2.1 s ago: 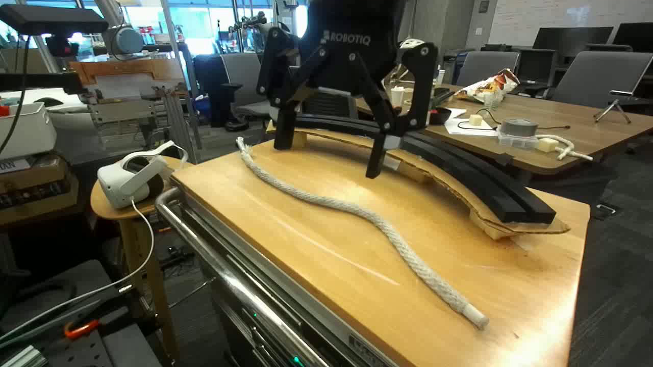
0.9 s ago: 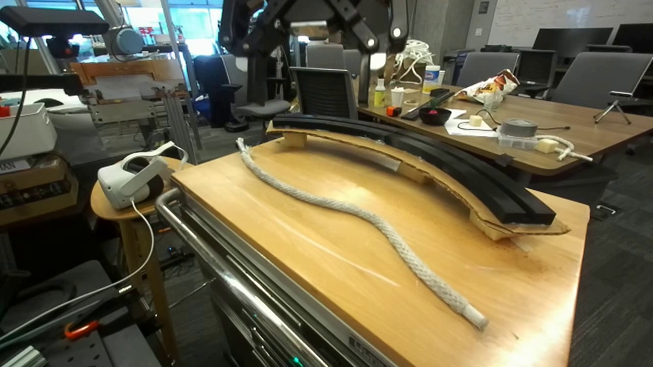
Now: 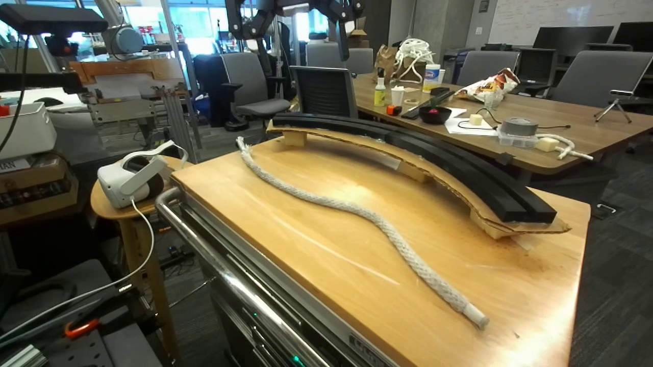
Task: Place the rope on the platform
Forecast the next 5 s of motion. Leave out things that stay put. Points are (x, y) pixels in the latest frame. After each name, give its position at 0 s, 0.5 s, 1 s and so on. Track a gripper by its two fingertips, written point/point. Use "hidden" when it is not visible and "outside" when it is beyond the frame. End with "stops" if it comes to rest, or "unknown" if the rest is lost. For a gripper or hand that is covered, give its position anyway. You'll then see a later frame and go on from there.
gripper: (345, 61)/(274, 75) (341, 78)/(294, 94) (326, 112)/(291, 125) (320, 128)/(283, 138) (286, 142)/(253, 149) (261, 140)/(230, 148) (257, 154)/(236, 158) (253, 155)/(249, 156) (260, 134)/(257, 135) (302, 106)/(301, 108) (331, 92)/(330, 94)

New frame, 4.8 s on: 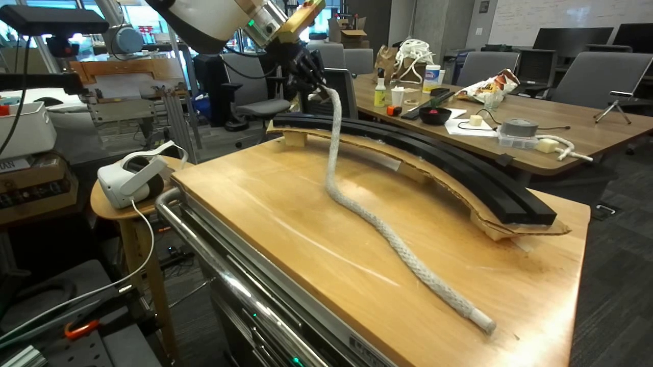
white rope: (374, 220) (380, 213) (374, 203) (370, 199) (366, 195) stops
gripper: (328, 95)/(327, 97) (325, 99)/(324, 101) (317, 101)/(317, 103) (293, 109)/(293, 110) (293, 108)/(294, 109) (292, 112)/(292, 113) (295, 114)/(296, 116) (292, 95)/(294, 103) (316, 84)/(311, 94) (328, 89)/(308, 98) (324, 101)/(300, 110)

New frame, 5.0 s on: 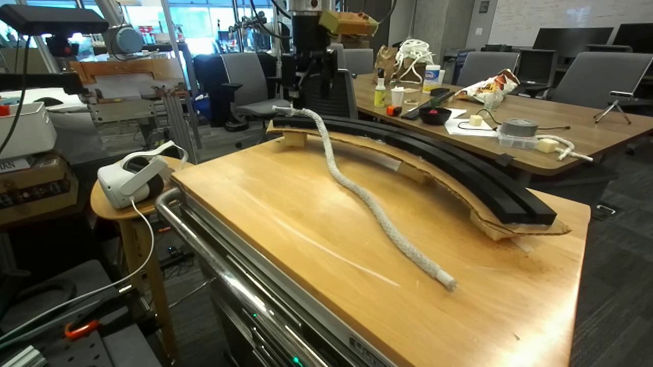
white rope: (363, 194) (363, 194) (363, 194) (363, 194) (363, 194) (366, 194) (367, 194) (371, 181) (380, 173) (398, 159) (411, 139)
gripper: (324, 101)/(300, 110) (318, 153)/(279, 161) (317, 159)/(276, 167) (341, 165)/(303, 173) (351, 177)/(320, 184) (349, 178)/(338, 180) (346, 178)/(342, 179) (346, 166)/(342, 167) (356, 148)/(352, 150) (376, 135)/(372, 137) (399, 108)/(396, 110)

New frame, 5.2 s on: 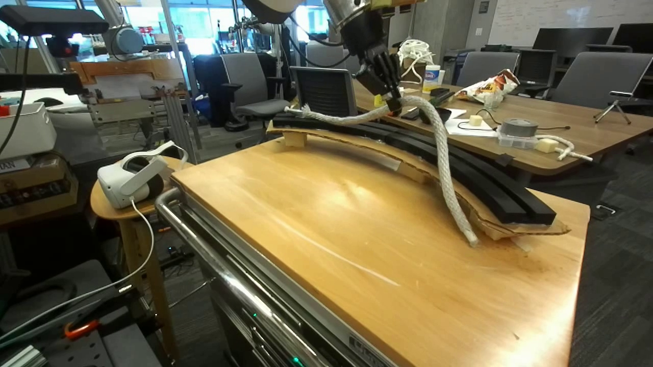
white rope: (413, 131) (410, 124) (406, 118) (403, 113) (400, 119) (398, 125) (397, 124) (401, 130) (406, 139) stops
gripper: (399, 107)/(397, 109) (404, 108)/(403, 109) (407, 102)/(407, 104) (407, 98)/(406, 99) (401, 115)/(400, 116) (401, 119)/(400, 120) (401, 110)/(400, 111) (401, 126)/(400, 127) (400, 134)/(399, 136) (407, 122)/(403, 124) (437, 111)/(417, 112)

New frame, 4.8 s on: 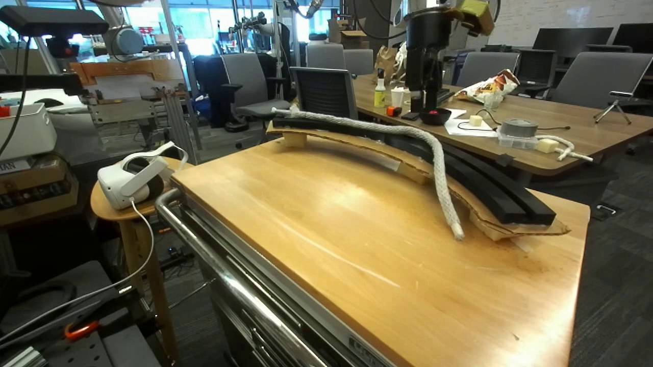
white rope: (406, 139) (406, 139) (406, 139) (406, 139) (404, 139) (407, 144) (408, 148) (407, 150) stops
curved black platform on cardboard: (426, 161) (426, 161) (426, 161) (426, 161) (425, 163) (425, 166) (422, 170) (418, 173) (414, 176) stops
gripper: (430, 113)/(418, 114) (436, 115)/(416, 115) (436, 119)/(408, 120) (463, 151)/(424, 151) (458, 159)/(416, 156) (450, 172)/(404, 161) (440, 177)/(415, 172) (437, 172)/(417, 172) (430, 171)/(410, 173) (452, 153)/(404, 160) (433, 161)/(377, 166)

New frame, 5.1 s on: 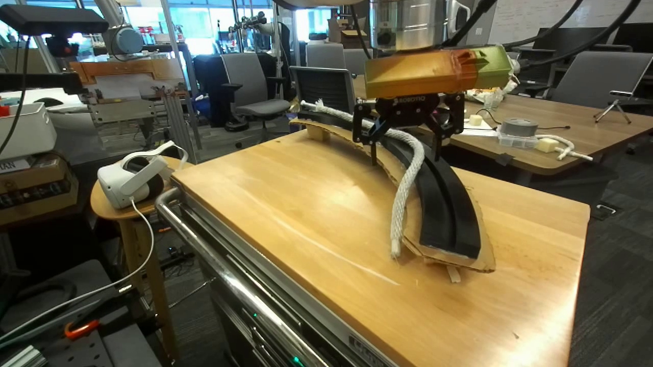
white rope: (406, 153) (406, 153) (407, 154) (408, 153) (409, 150) (402, 146) (405, 145) (417, 146) (428, 147) (434, 150) (440, 153)
gripper: (432, 161)/(376, 166) (435, 172)/(383, 174) (427, 175)/(407, 175) (421, 173)/(415, 173) (429, 165)/(422, 166) (420, 154)/(413, 156) (427, 151)/(420, 153) (452, 151)/(444, 154) (464, 159)/(456, 163) (468, 157)/(461, 160) (465, 167)/(454, 171)

